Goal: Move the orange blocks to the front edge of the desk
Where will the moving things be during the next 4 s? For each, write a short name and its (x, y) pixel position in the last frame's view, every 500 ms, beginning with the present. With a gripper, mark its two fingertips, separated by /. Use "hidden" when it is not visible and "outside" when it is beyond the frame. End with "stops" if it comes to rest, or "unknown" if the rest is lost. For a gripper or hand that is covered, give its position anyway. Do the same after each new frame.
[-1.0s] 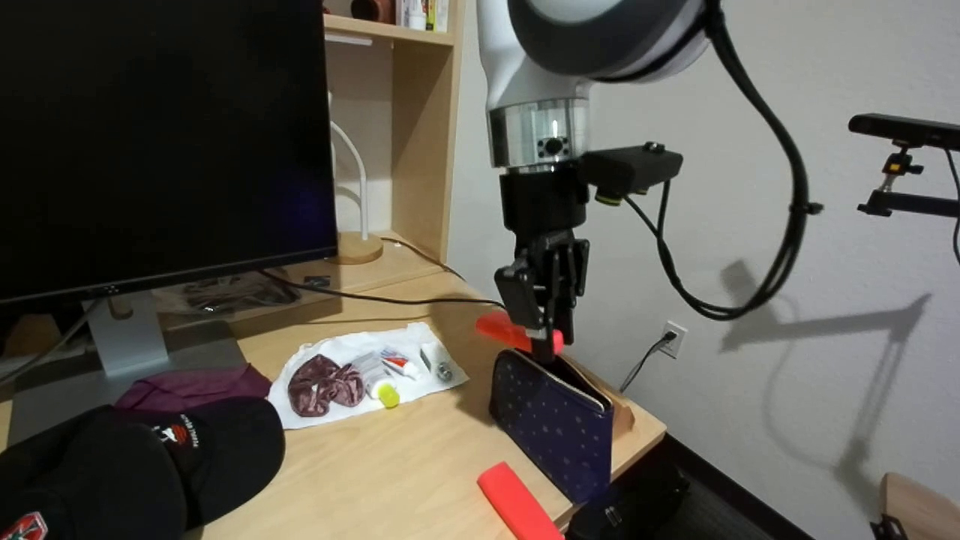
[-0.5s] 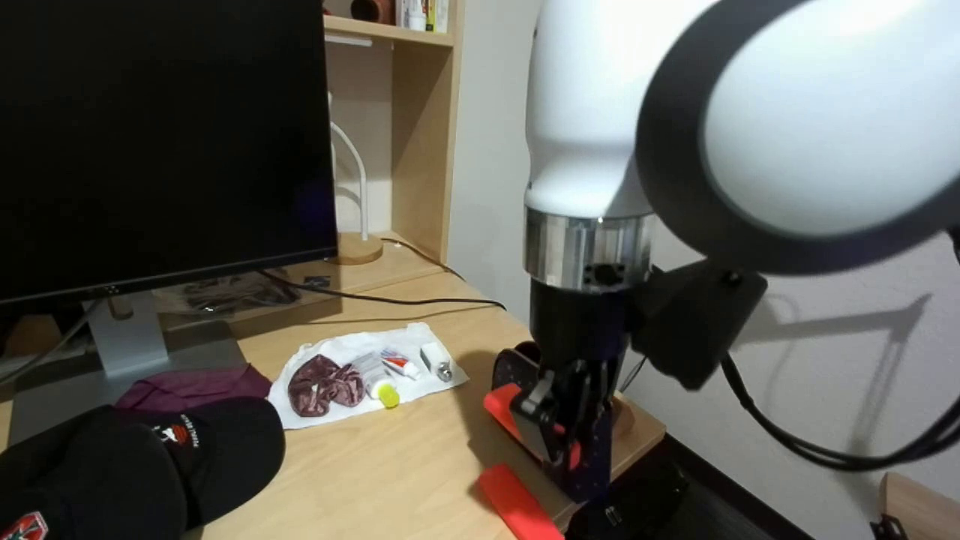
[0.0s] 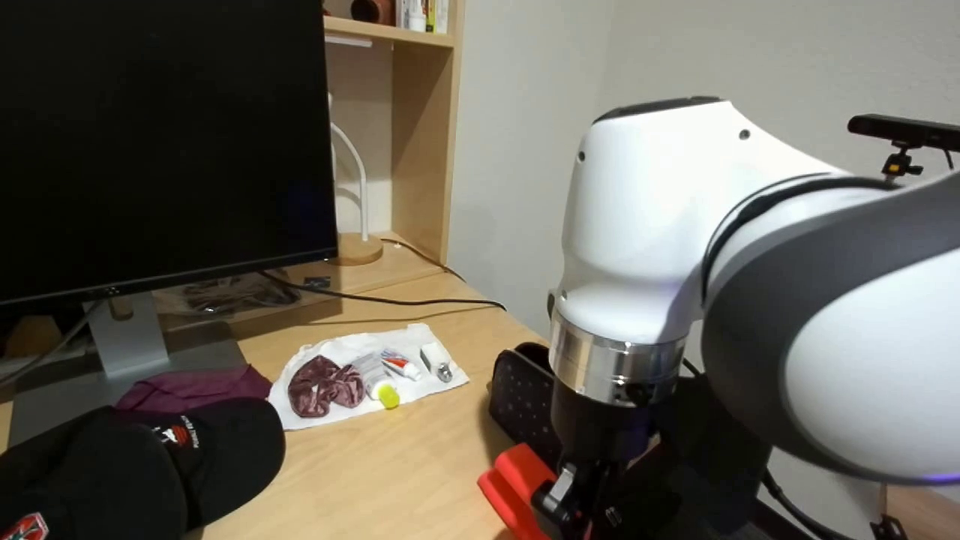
orange block: (542, 492) (528, 508) stops
gripper: (589, 520)/outside outside outside outside (577, 533)/outside (589, 513)/outside (596, 477)/outside (665, 344)/(645, 393) (663, 273)/(631, 295)

